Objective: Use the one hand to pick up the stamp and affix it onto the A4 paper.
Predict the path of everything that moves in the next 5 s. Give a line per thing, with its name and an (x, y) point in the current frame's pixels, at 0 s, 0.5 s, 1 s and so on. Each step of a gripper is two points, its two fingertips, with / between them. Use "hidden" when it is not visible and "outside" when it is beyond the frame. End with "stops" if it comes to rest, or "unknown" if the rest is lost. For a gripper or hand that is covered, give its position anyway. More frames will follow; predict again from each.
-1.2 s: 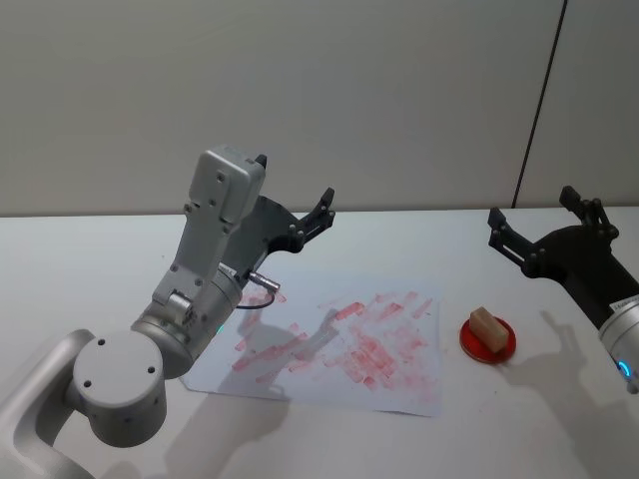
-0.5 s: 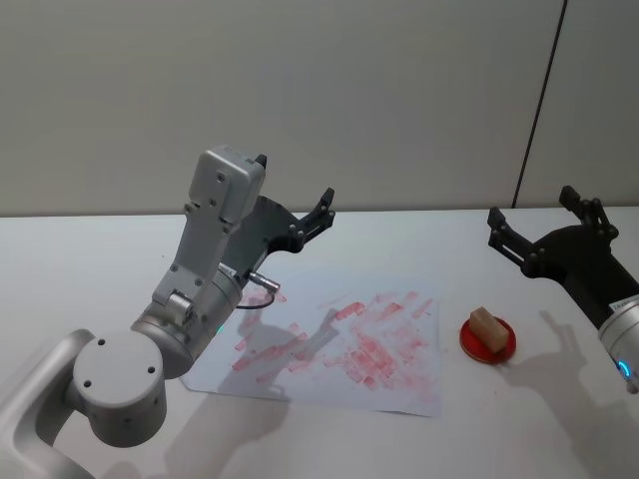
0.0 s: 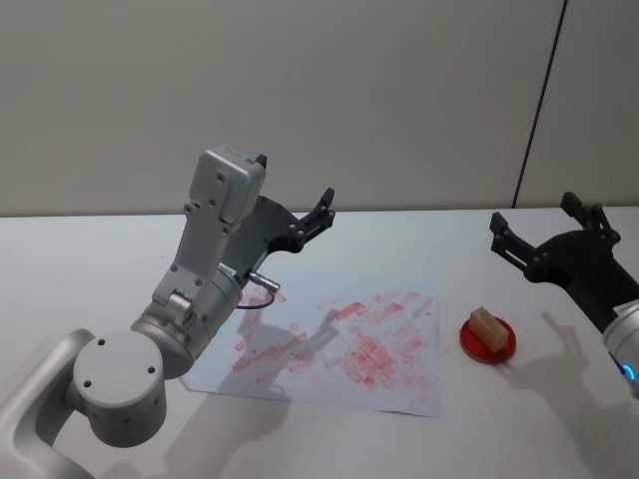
tan rectangular stamp: (488, 330) (488, 330) (488, 330) (488, 330) (488, 330) (488, 330) (487, 330) (473, 302) (436, 298) (392, 303) (370, 329)
robot's right gripper: (499, 229)/(564, 209) (507, 270)/(569, 250) (501, 310)/(558, 287) (476, 330)/(528, 304) (464, 341)/(514, 312) (465, 338)/(500, 318) (476, 333)/(489, 326) (469, 310)/(481, 303) (415, 267)/(426, 259) (382, 298)/(392, 291) (362, 338)/(372, 331)

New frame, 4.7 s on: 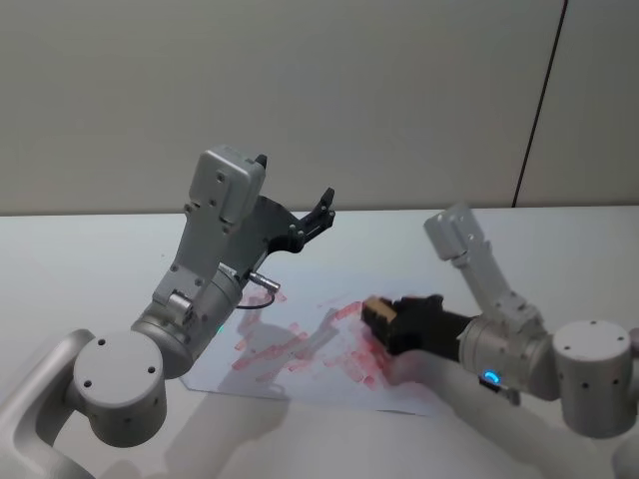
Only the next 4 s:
tan rectangular stamp: (379, 317) (367, 330) (367, 316) (415, 276) (467, 297) (497, 316) (501, 322) (501, 326) (500, 330)
robot's right gripper: (373, 319)/(383, 311) (359, 341)/(369, 334) (360, 321)/(370, 314) (406, 269)/(417, 263) (462, 303)/(473, 297) (489, 319)/(500, 312) (497, 331)/(508, 325) (486, 333)/(510, 319) (474, 340)/(521, 313)

